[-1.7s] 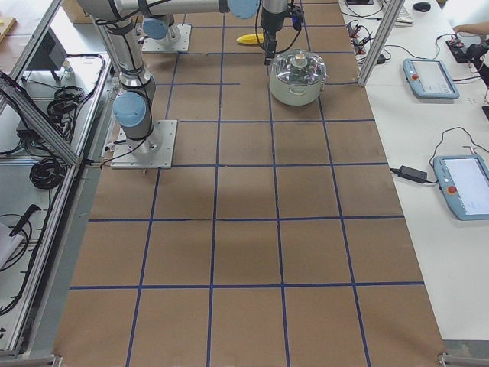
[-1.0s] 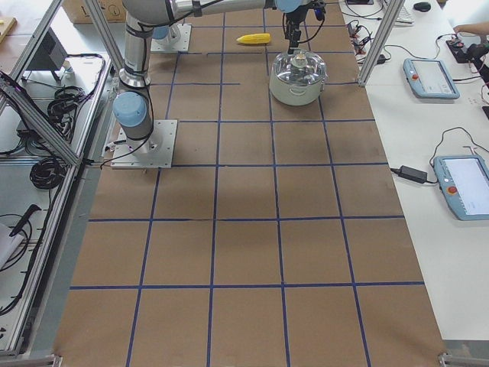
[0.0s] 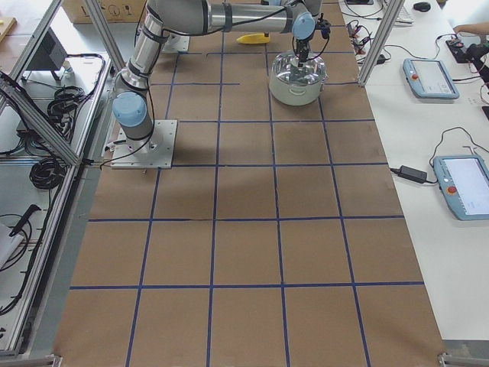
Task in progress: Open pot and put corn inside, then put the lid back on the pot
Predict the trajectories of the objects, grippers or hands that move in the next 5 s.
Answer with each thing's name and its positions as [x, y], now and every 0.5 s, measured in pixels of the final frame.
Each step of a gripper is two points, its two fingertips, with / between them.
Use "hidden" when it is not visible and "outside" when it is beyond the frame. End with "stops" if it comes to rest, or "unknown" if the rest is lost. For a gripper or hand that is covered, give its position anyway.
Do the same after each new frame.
glass pot lid: [299, 66] [302, 64] [305, 62] [308, 62] [313, 82] [313, 104] [309, 117] [303, 119] [297, 119] [291, 119] [290, 118]
yellow corn cob: [254, 39] [254, 39] [254, 38] [254, 38] hidden [261, 3] [266, 10] [276, 25] [286, 41] [296, 56] [299, 69]
robot's left gripper: [269, 27]/[268, 37] [265, 29]/[263, 39] [266, 33]/[265, 42] [266, 39]/[266, 45] [267, 36]/[267, 40] [272, 14]/[272, 17] [280, 12]/[281, 15] [296, 31]/[298, 34] [310, 51]/[313, 54] [312, 59]/[314, 63] [309, 54]/[317, 64]
robot's right gripper: [298, 55]/[300, 67] [299, 57]/[301, 66] [303, 52]/[304, 59] [308, 51]/[310, 59] [313, 73]/[316, 82] [316, 97]/[319, 106] [311, 108]/[315, 118] [297, 110]/[301, 120] [290, 110]/[294, 119] stops

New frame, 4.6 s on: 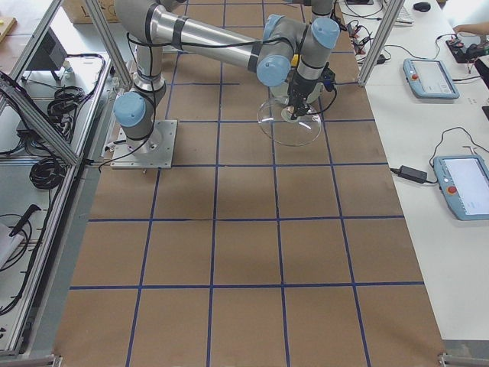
glass pot lid: [290, 119] [291, 117] [294, 105] [298, 85] [299, 77] [299, 71] [299, 66] stops
yellow corn cob: [299, 60] [299, 73] [299, 78] stops
robot's left gripper: [311, 59]/[314, 63] [309, 53]/[318, 64] [311, 40]/[316, 52] [299, 8]/[301, 19] outside/[276, 0] stops
robot's right gripper: [290, 110]/[293, 119] [290, 109]/[293, 119] [295, 92]/[299, 101] [297, 75]/[300, 83] [303, 60]/[305, 67] [302, 53]/[303, 60] [300, 56]/[300, 63] [299, 56]/[300, 63] [300, 57]/[300, 64] [300, 57]/[300, 65] [302, 50]/[303, 63]

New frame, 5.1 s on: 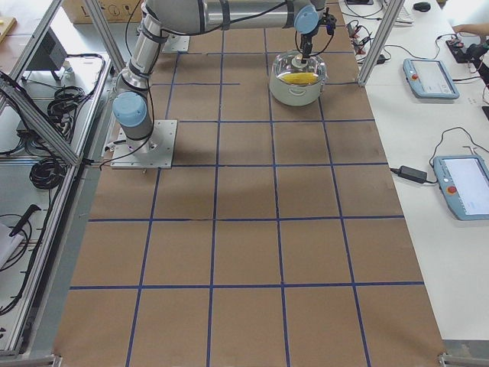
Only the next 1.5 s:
robot's right gripper: [302, 50]/[303, 63] [281, 56]/[284, 71] [267, 54]/[270, 70] [268, 52]/[271, 67]

